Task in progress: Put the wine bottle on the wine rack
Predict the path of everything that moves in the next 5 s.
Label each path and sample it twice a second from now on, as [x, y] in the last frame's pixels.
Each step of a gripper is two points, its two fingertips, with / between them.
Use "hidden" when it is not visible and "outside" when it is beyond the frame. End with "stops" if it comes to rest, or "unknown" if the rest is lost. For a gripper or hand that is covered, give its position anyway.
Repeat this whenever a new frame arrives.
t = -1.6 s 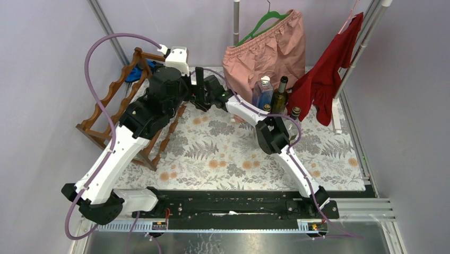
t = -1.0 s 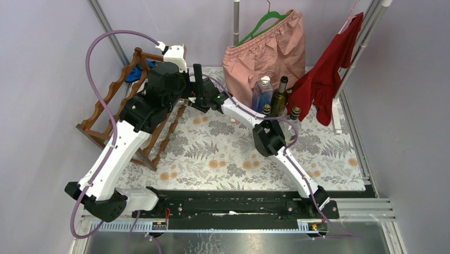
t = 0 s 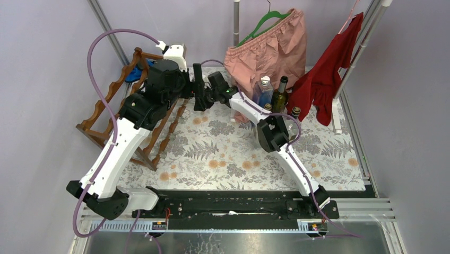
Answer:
robot's left gripper: [180, 82]/[203, 82] [181, 81]/[204, 82] [184, 82]/[207, 83] [181, 84]/[204, 84] [176, 86]/[198, 86] [171, 87]/[194, 88] [168, 91]/[191, 92] [166, 94]/[189, 96] [166, 94]/[188, 95] stops

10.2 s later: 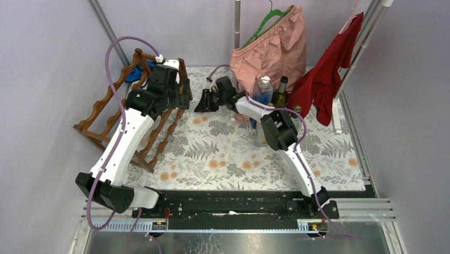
robot's left gripper: [162, 100]/[184, 101] [162, 101]/[185, 102] [162, 102]/[184, 104] [163, 102]/[185, 104] [163, 102]/[185, 104] [163, 102]/[185, 104] [163, 102]/[185, 103] [164, 101]/[186, 102] [158, 85]/[180, 87] [157, 85]/[176, 87] [165, 83]/[171, 84]

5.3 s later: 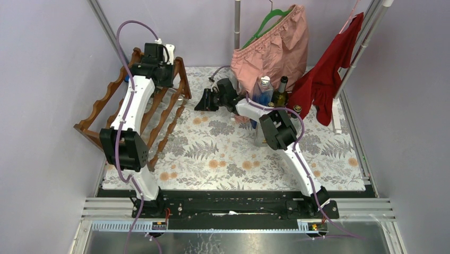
wooden wine rack: [131, 109] [133, 109] [134, 109] [134, 109] [134, 110] [135, 112] [135, 115] [134, 119] [133, 121] stops
clear glass wine bottle: [160, 95] [161, 95] [161, 95] [161, 95] [162, 96] [162, 99] [163, 103] [164, 107] [164, 109] stops
robot's left gripper: [167, 83]/[171, 84] [168, 83]/[172, 84] [169, 84]/[173, 85] [170, 84]/[173, 85] [170, 84]/[173, 85] [171, 86]/[174, 87] [171, 91]/[174, 91] [171, 95]/[174, 96] [172, 99]/[175, 100] stops
robot's right gripper: [197, 110]/[201, 111] [198, 110]/[202, 111] [199, 108]/[203, 109] [199, 108]/[203, 109] [199, 108]/[207, 108] [201, 110]/[209, 107] [199, 117]/[206, 112] [196, 119]/[203, 112] [196, 122]/[202, 116] [194, 127]/[200, 123] [194, 127]/[196, 127]

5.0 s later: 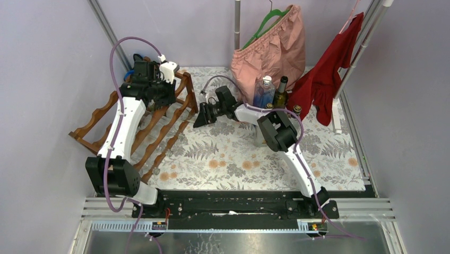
robot's right gripper: [194, 127]/[196, 127] [192, 123]/[195, 124] [192, 120]/[195, 121] [193, 114]/[195, 116] [190, 125]/[192, 126] [190, 126]/[193, 127] [191, 126]/[196, 128] [194, 124]/[200, 124] [194, 121]/[197, 122] [194, 116]/[196, 118] [194, 114]/[196, 117]

